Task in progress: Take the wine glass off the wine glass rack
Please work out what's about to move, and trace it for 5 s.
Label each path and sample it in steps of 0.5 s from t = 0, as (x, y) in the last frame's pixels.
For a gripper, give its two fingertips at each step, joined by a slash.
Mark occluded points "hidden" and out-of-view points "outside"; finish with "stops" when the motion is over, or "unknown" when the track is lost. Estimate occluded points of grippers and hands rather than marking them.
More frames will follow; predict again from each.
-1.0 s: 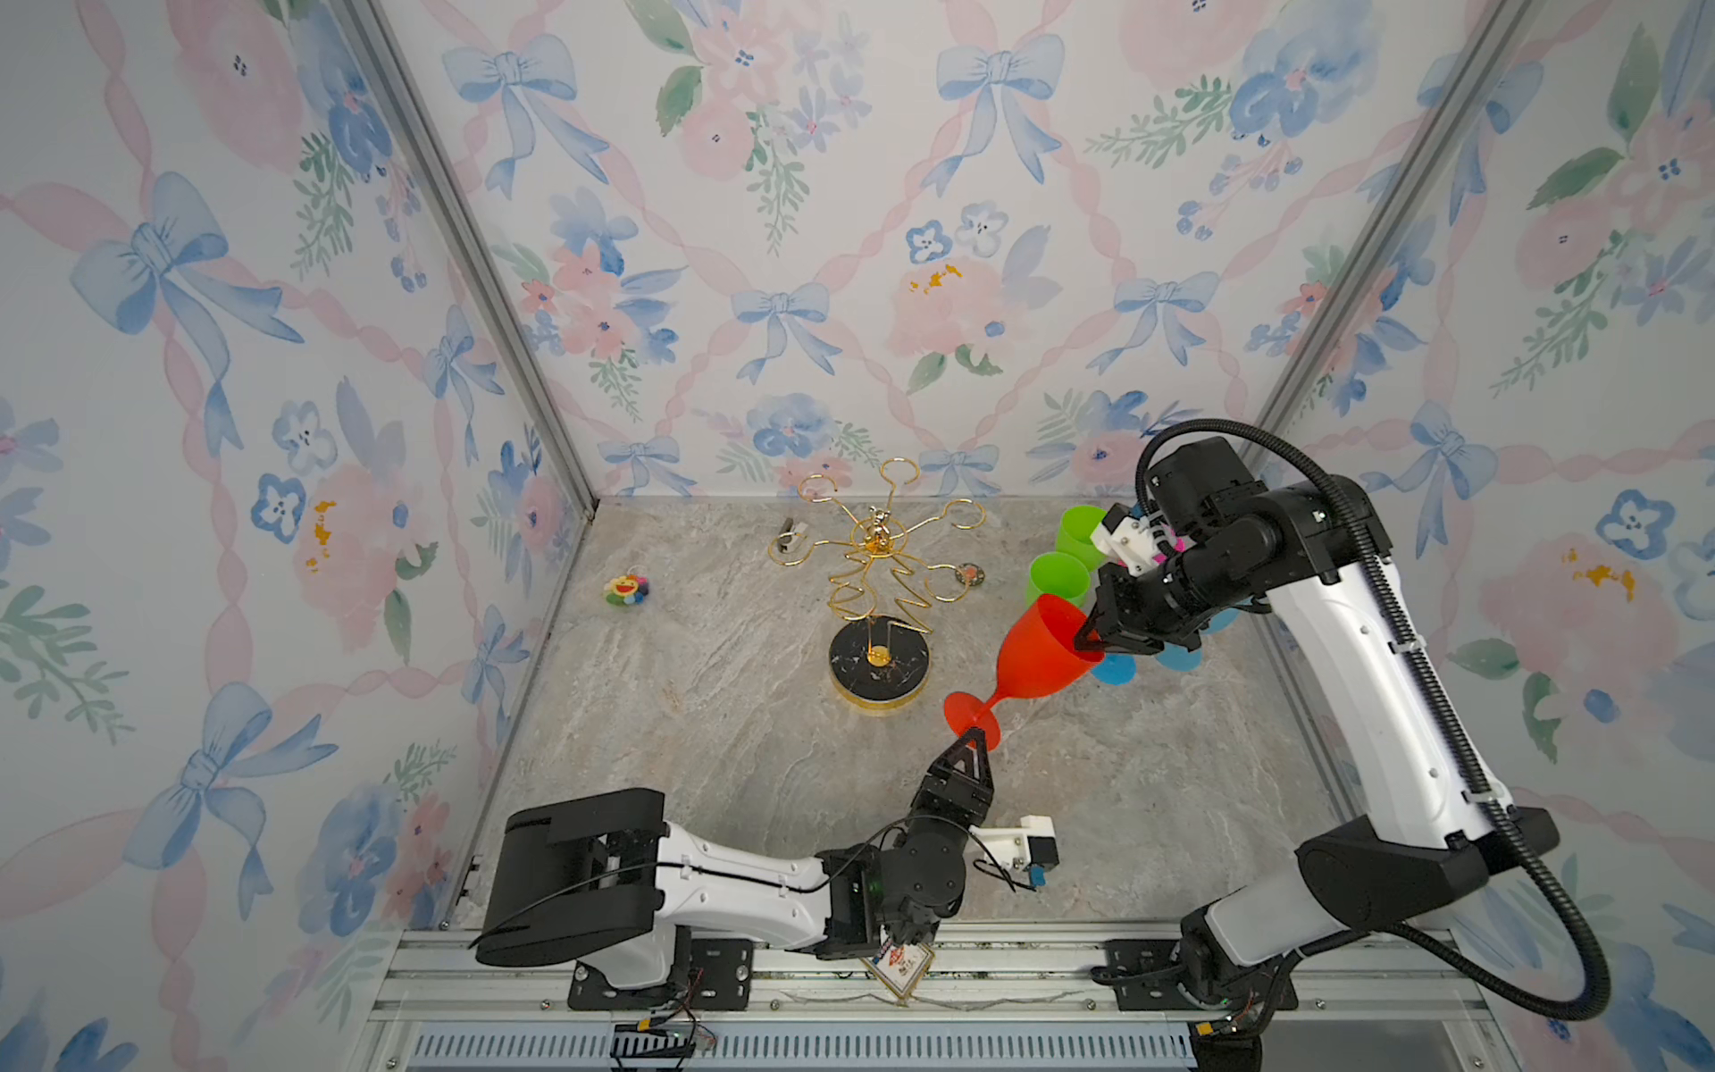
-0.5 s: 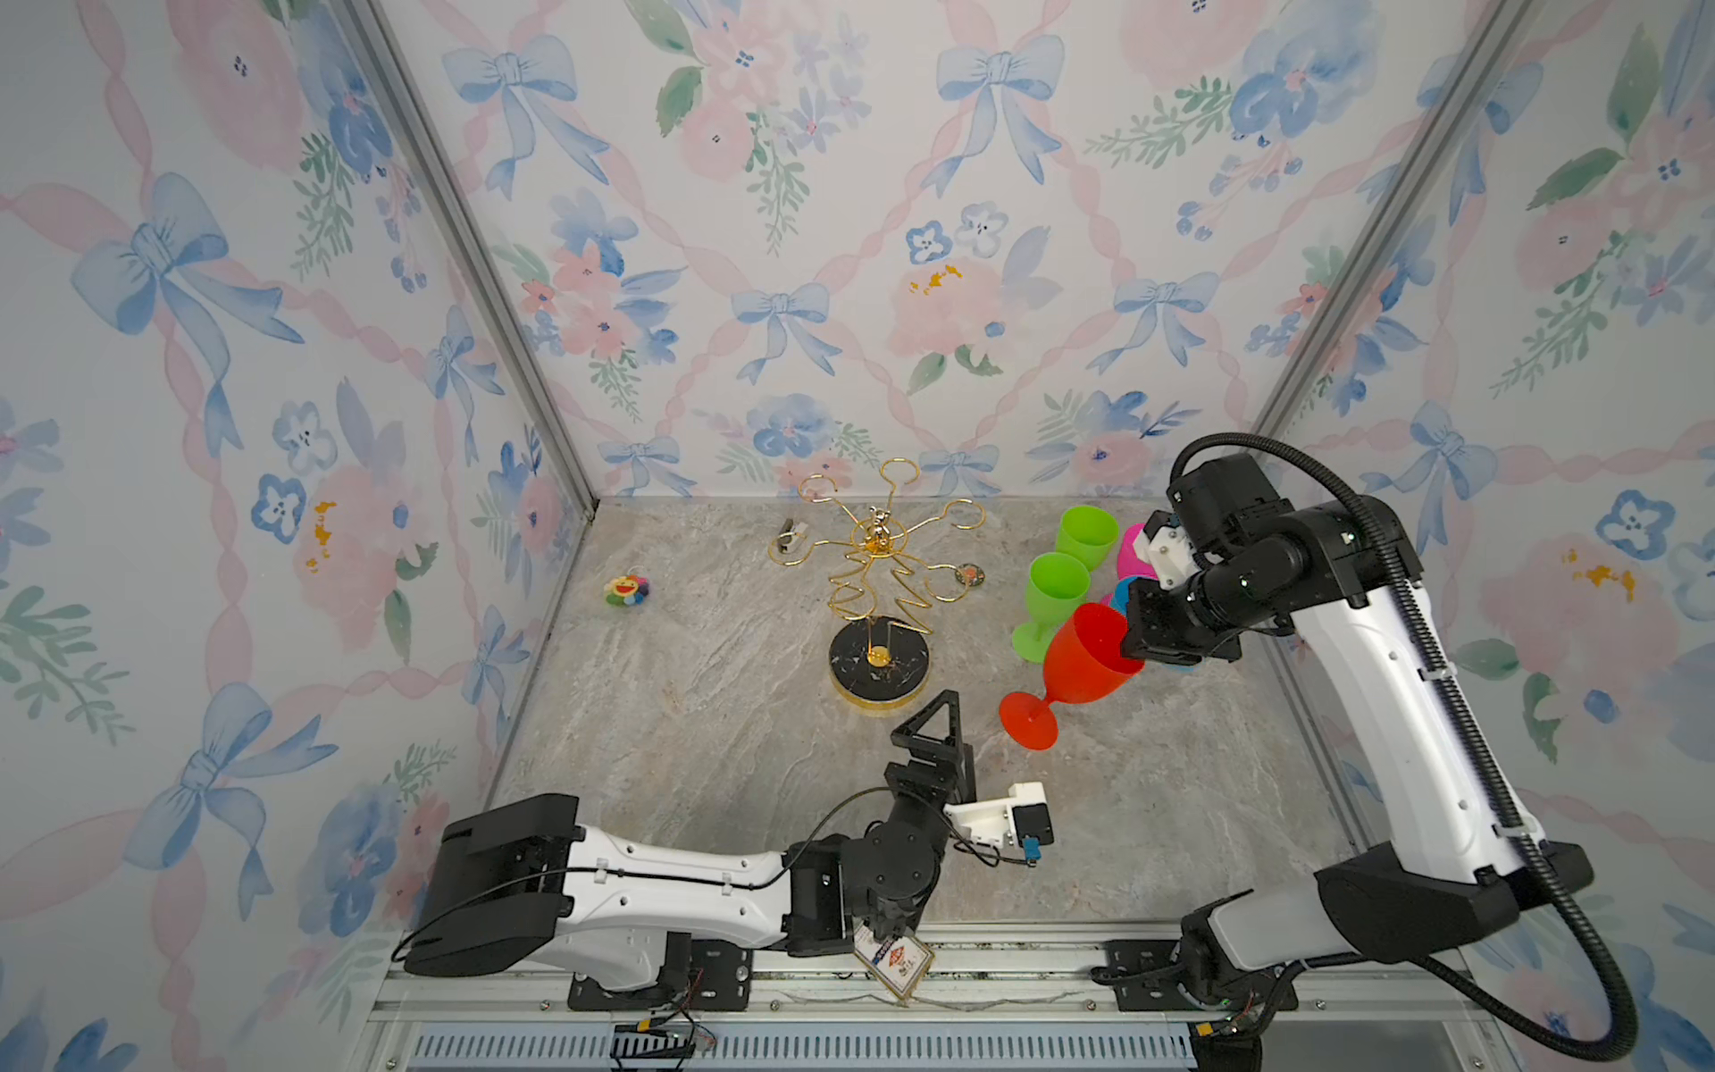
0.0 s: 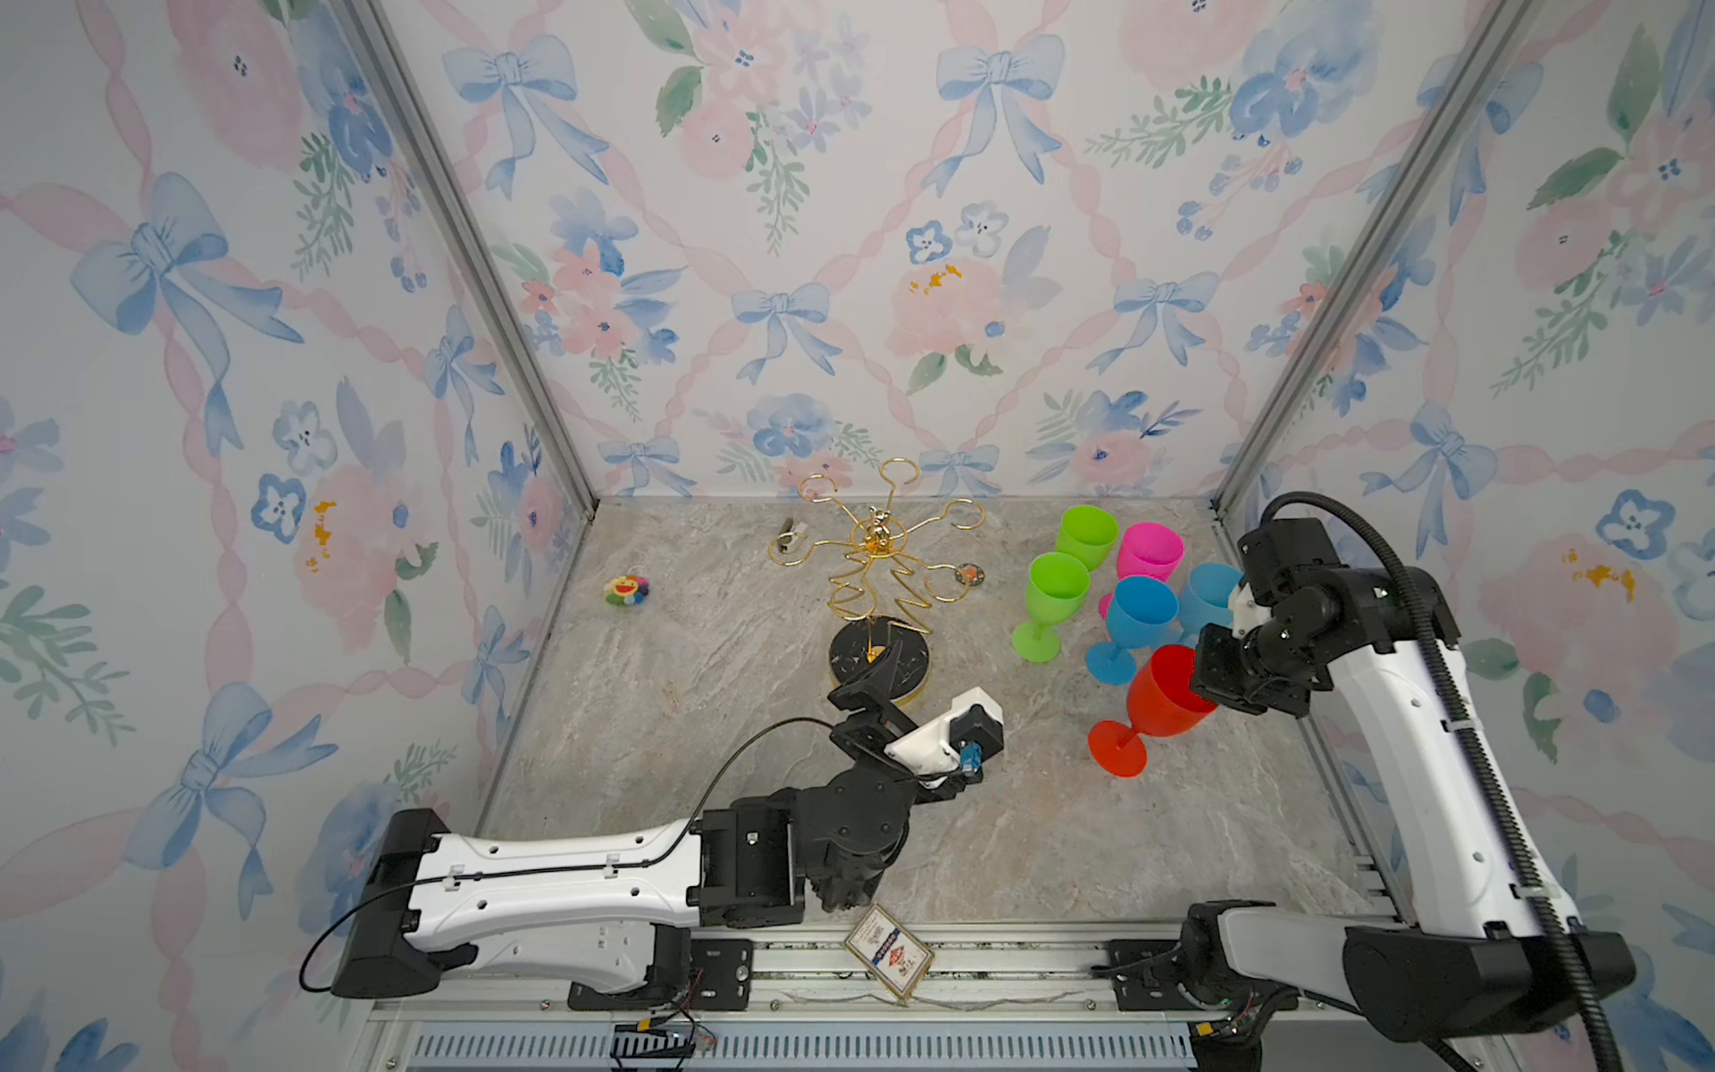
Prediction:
red wine glass: (1158, 705) (1198, 681) (1203, 676) (1203, 675) (1201, 678) (1200, 678) (1203, 680) (1203, 681) (1208, 678) (1216, 676) (1222, 675)
robot's left gripper: (898, 643)/(965, 706) (789, 599)/(877, 636) (751, 599)/(839, 621) (747, 606)/(833, 626) (740, 608)/(826, 627) (733, 609)/(818, 625) (702, 608)/(786, 618) (664, 644)/(745, 643) (637, 666)/(715, 650) (634, 700)/(708, 682) (635, 691)/(708, 674)
robot's right gripper: (1208, 694)/(1209, 695) (1249, 682)/(1251, 683) (1259, 680)/(1260, 681) (1252, 674)/(1254, 675) (1245, 676)/(1247, 678) (1229, 668)/(1257, 685) (1208, 613)/(1273, 644) (1096, 606)/(1175, 603) (1073, 621)/(1144, 615) (1097, 617)/(1168, 617) (1087, 620)/(1159, 616)

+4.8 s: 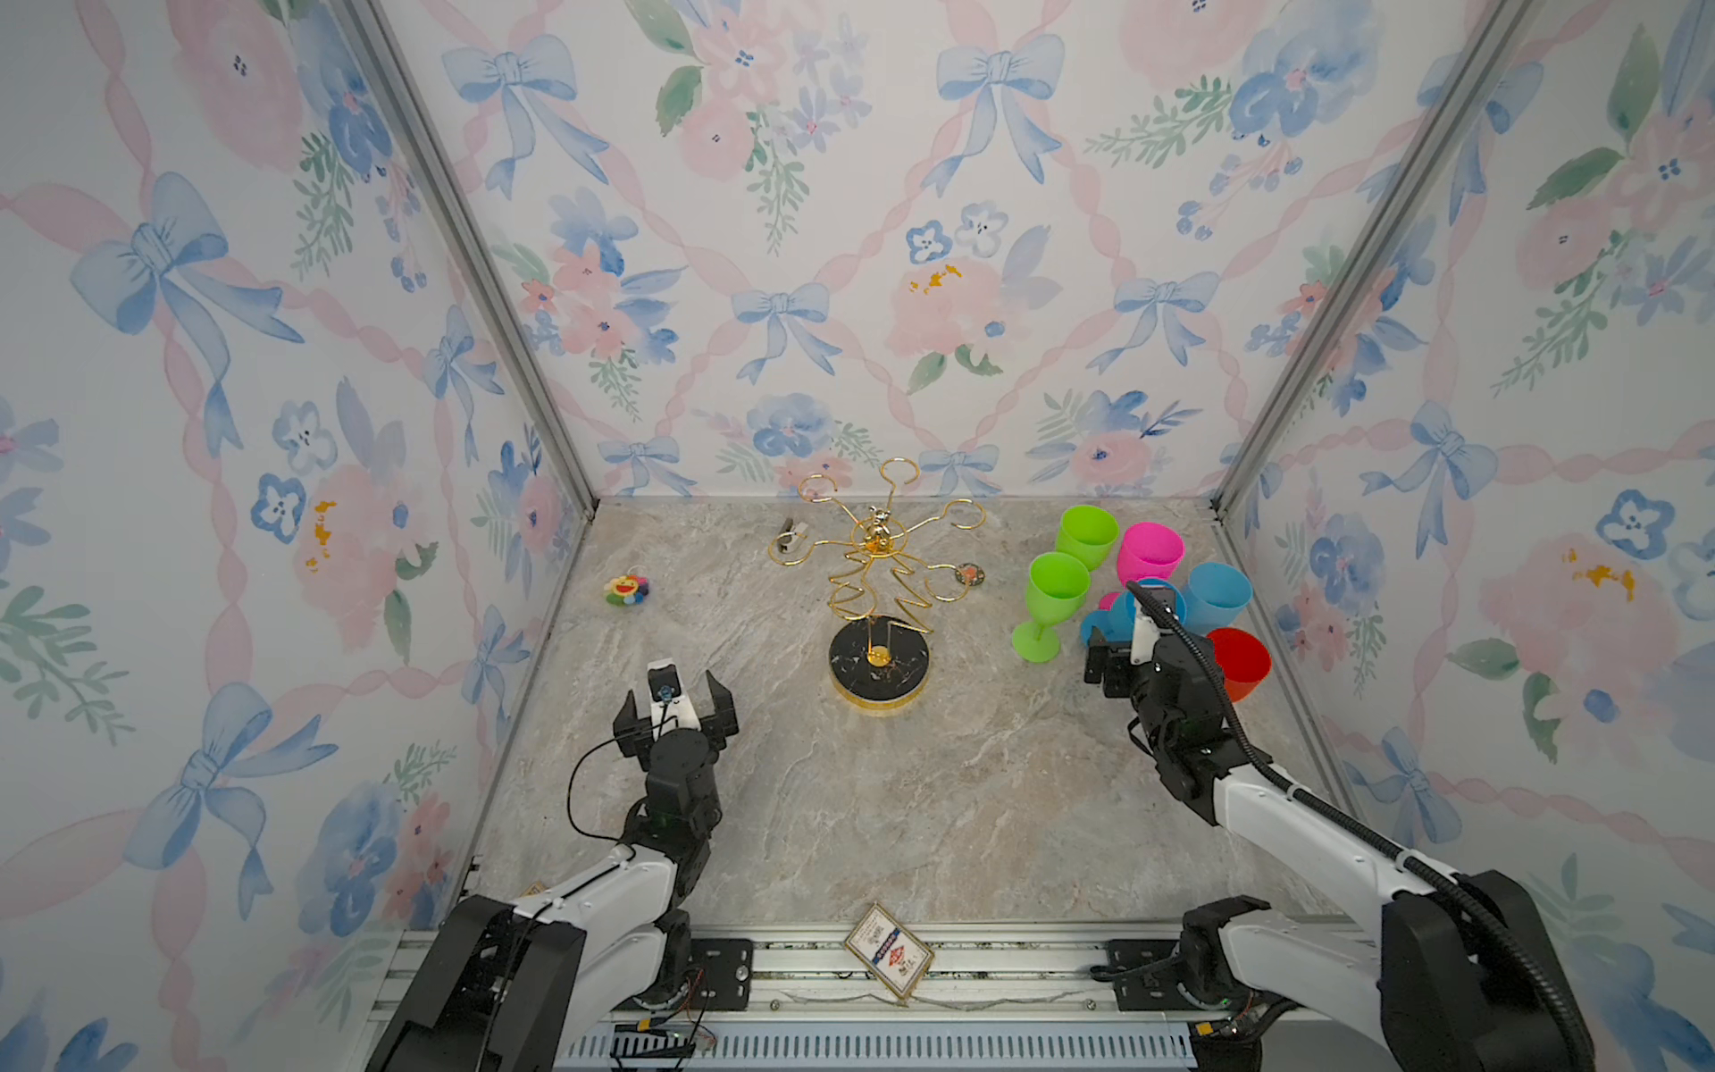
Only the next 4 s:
robot's left gripper: (634, 693)/(707, 676) (636, 691)/(710, 674) (634, 690)/(707, 673) (640, 683)/(713, 669) (643, 677)/(716, 665) (659, 654)/(730, 647) stops

